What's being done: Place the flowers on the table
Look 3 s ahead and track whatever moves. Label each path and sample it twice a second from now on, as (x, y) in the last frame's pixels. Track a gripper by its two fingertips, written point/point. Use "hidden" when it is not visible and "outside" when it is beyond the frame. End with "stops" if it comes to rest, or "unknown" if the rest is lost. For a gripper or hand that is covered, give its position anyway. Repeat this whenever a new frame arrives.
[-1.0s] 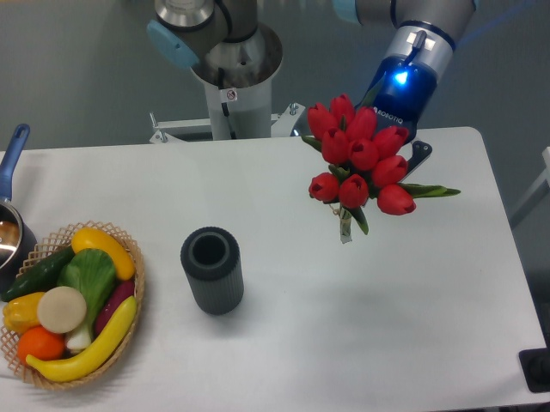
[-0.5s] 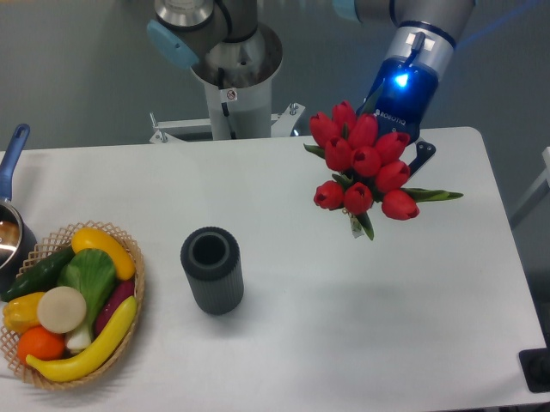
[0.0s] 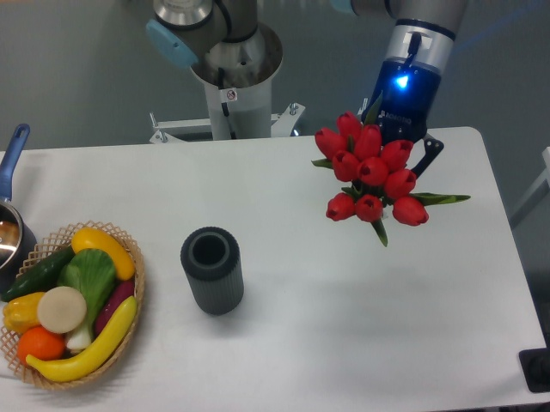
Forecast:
red tulip bouquet: (375, 176) (363, 207) (353, 250) (354, 290) (351, 317) (350, 324) (350, 324)
gripper: (385, 206)/(354, 195) (384, 221)/(355, 212) (385, 252)/(361, 241) (383, 279)/(362, 266) (378, 310)/(359, 295) (375, 319)/(356, 304) (410, 316)/(362, 291)

